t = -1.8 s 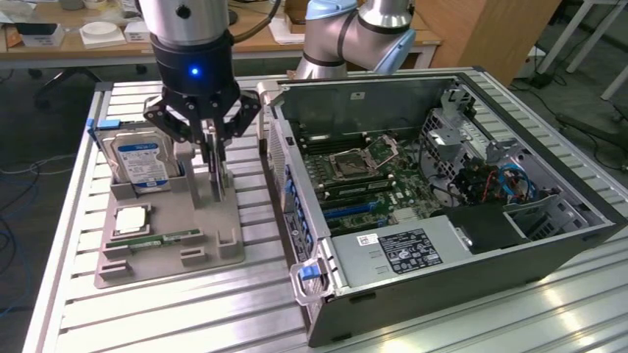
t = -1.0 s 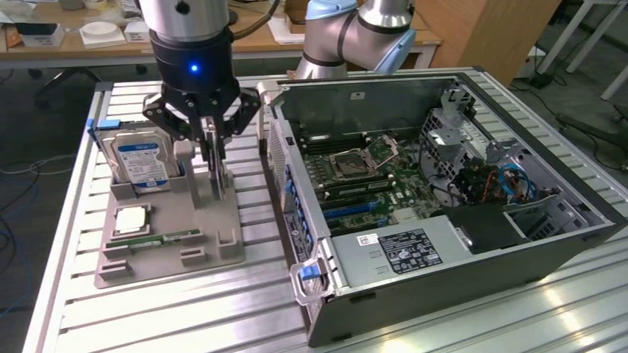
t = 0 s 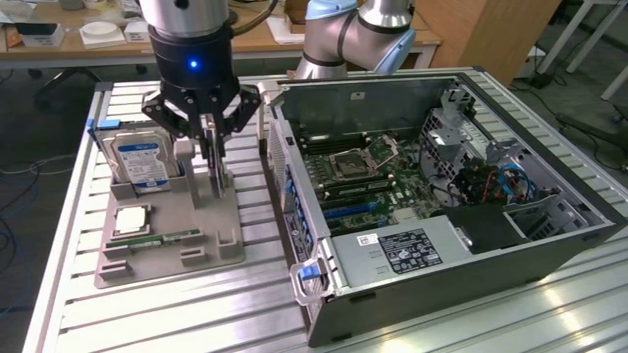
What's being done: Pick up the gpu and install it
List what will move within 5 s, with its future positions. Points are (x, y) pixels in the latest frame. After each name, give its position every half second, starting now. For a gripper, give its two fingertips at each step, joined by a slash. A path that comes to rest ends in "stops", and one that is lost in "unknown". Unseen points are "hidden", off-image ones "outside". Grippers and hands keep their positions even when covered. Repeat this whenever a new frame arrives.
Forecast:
graphics card: (214, 158) (214, 156) (214, 154) (214, 153) (214, 152) (213, 151) (213, 149) (213, 148) stops
gripper: (220, 155)/(208, 156) (220, 154)/(208, 155) (219, 152)/(207, 153) (219, 150)/(207, 151) (219, 149)/(207, 150) (219, 147)/(206, 149) (219, 146)/(206, 148) (219, 145)/(206, 146) stops

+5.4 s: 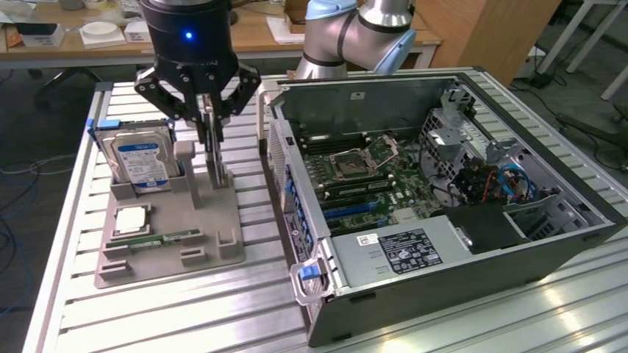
graphics card: (212, 143) (212, 142) (212, 140) (212, 139) (211, 138) (211, 137) (211, 136) (211, 134) (211, 131) stops
gripper: (218, 140)/(205, 141) (218, 139)/(205, 140) (218, 138)/(205, 139) (217, 137)/(205, 138) (217, 135)/(204, 137) (217, 134)/(204, 136) (217, 134)/(204, 135) (217, 132)/(204, 133) (217, 130)/(203, 131) stops

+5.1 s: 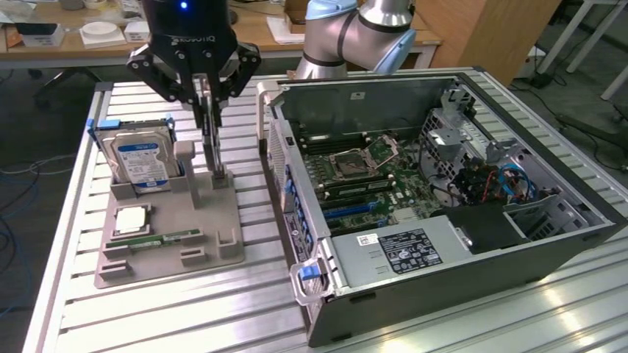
graphics card: (210, 126) (209, 123) (209, 120) (208, 117) (208, 114) (207, 111) (207, 107) (206, 104) (206, 100) stops
gripper: (216, 125)/(203, 126) (216, 123)/(202, 124) (215, 120)/(202, 121) (215, 117)/(201, 118) (214, 113)/(200, 115) (214, 111)/(200, 112) (214, 109)/(200, 110) (213, 107)/(199, 108) (212, 99)/(198, 101) stops

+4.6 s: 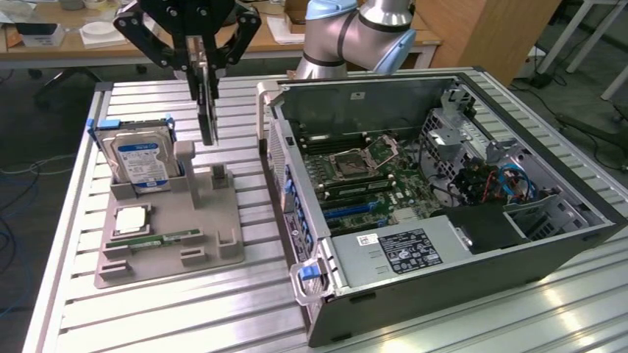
graphics card: (205, 96) (208, 98) (210, 99) (212, 100) (214, 100) (215, 99) (216, 99) stops
gripper: (213, 98)/(198, 100) (215, 100)/(201, 101) (217, 101)/(203, 102) (219, 101)/(205, 102) (220, 101)/(206, 102) (222, 101)/(207, 102) (223, 101)/(208, 102) stops

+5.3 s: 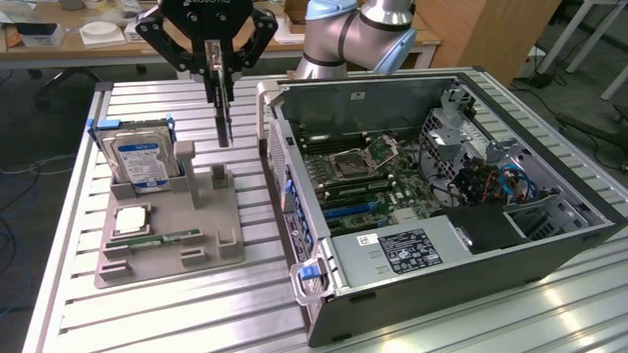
graphics card: (222, 99) (222, 99) (224, 99) (227, 99) (233, 98) (238, 97) (243, 97) (247, 97) (251, 97) (254, 97) (258, 96)
gripper: (227, 101)/(213, 102) (228, 101)/(214, 102) (229, 101)/(215, 102) (233, 100)/(219, 101) (239, 100)/(226, 101) (244, 99)/(230, 100) (249, 99)/(235, 100) (252, 99)/(239, 100) (256, 99)/(243, 100) (259, 99)/(246, 100) (262, 98)/(249, 99)

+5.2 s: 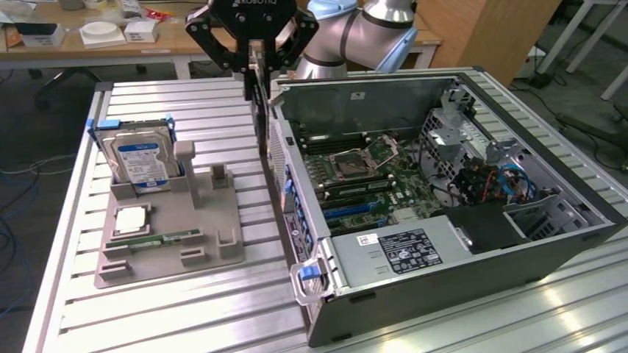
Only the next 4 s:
graphics card: (259, 96) (262, 96) (266, 96) (269, 96) (272, 96) (275, 96) (278, 96) (281, 96) (284, 97)
gripper: (263, 98)/(250, 99) (266, 98)/(253, 99) (269, 98)/(256, 99) (272, 98)/(259, 99) (275, 98)/(262, 99) (278, 98)/(265, 99) (281, 98)/(268, 99) (284, 98)/(271, 99) (287, 98)/(274, 98)

